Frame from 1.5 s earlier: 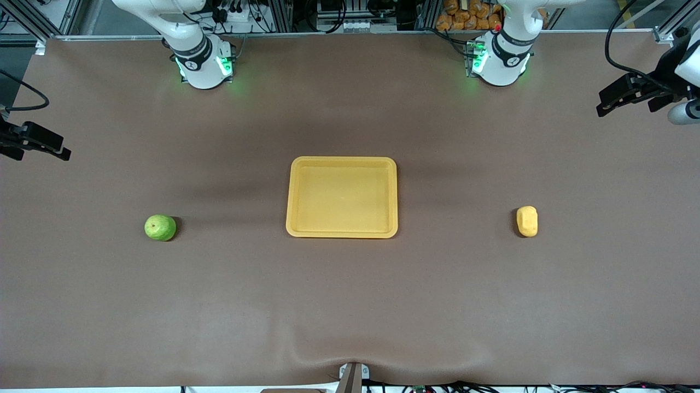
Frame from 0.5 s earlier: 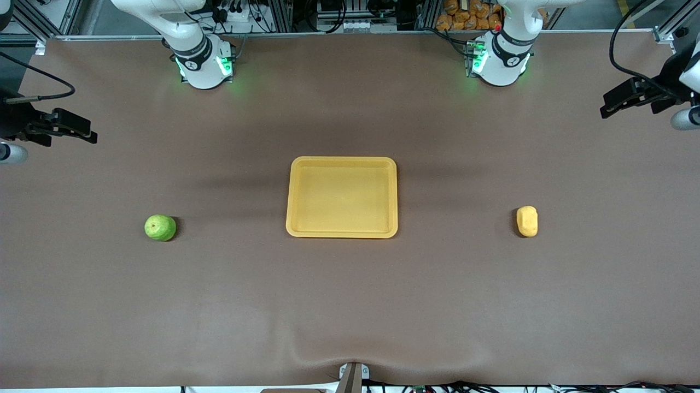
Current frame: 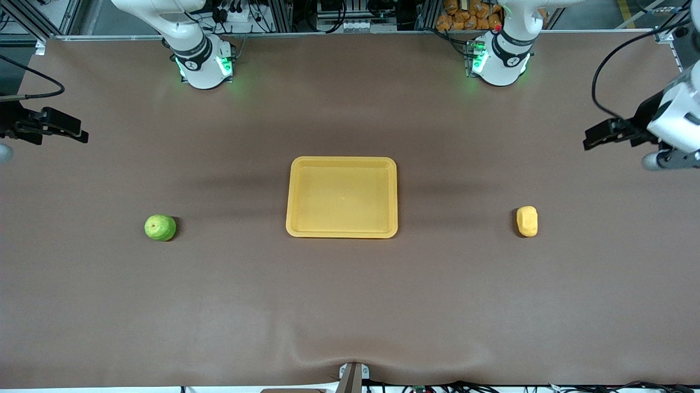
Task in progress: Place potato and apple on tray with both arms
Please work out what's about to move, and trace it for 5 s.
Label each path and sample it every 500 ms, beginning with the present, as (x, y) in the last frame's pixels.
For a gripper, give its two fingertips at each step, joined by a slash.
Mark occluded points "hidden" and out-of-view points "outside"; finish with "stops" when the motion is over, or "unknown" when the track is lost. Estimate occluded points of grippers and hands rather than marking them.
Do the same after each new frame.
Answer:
robot's left gripper: (590, 150)/(634, 146) (569, 186)/(609, 183) (551, 207)/(589, 206) (536, 210)/(570, 209) (524, 217)/(556, 217) (521, 219)/(552, 219) (522, 222)/(550, 221) (521, 225)/(545, 225) (524, 226)/(539, 226) (528, 228)/(543, 228) (522, 221)/(538, 223)
robot's right gripper: (44, 140)/(87, 138) (28, 157)/(69, 158) (11, 182)/(52, 186) (2, 190)/(42, 195) (0, 191)/(40, 196) outside/(40, 196) outside/(40, 196) outside/(39, 196) outside/(39, 196) outside/(39, 193) (2, 179)/(43, 183)

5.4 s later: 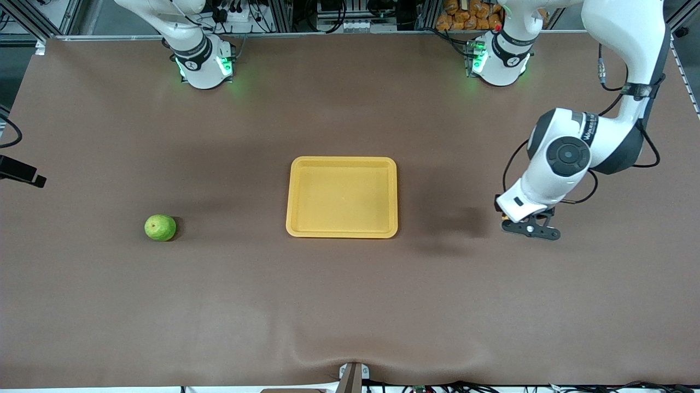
robot's left gripper: (507, 217)/(523, 220) (486, 213)/(503, 215) (455, 208)/(471, 209) (410, 208)/(426, 209) (380, 202)/(395, 203) (369, 196)/(383, 196) (369, 196)/(383, 196) (367, 197)/(390, 197) (380, 210)/(413, 207) (443, 205)/(482, 196) (495, 199)/(538, 193)
robot's right gripper: (2, 178)/(43, 183) (1, 178)/(42, 183) (1, 178)/(42, 183) (1, 178)/(42, 183) (1, 178)/(42, 183) (2, 178)/(43, 183) (38, 194)/(76, 197) (105, 237)/(138, 236) (130, 236)/(159, 235) (138, 229)/(166, 227) (143, 230)/(165, 228)

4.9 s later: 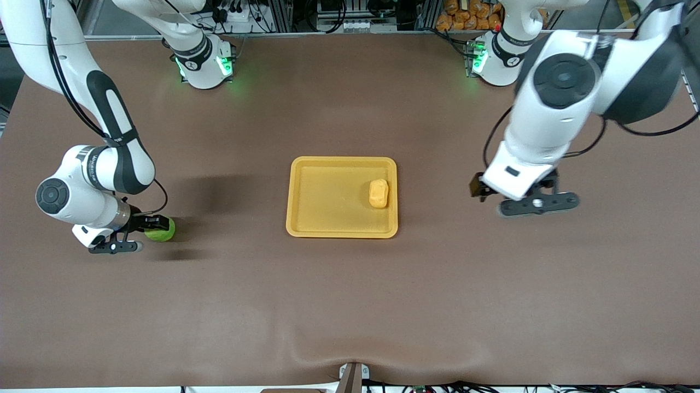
green apple: (160, 227) (176, 227) (236, 211) (275, 197) (301, 190) (306, 192) stops
robot's left gripper: (487, 201)/(530, 195) (532, 190)/(578, 186) (579, 170)/(629, 167) (582, 160)/(632, 156) (583, 157)/(632, 153) (583, 140)/(633, 136) (583, 124)/(631, 120) (587, 120)/(635, 116) (589, 118)/(637, 113) stops
robot's right gripper: (143, 229)/(165, 227) (158, 228)/(181, 224) (218, 214)/(240, 205) (271, 191)/(295, 188) (291, 186)/(313, 186) (293, 188)/(315, 188) (286, 190)/(314, 192) (223, 198)/(254, 205) (131, 186)/(167, 190) (49, 149)/(90, 152) (34, 133)/(77, 136)

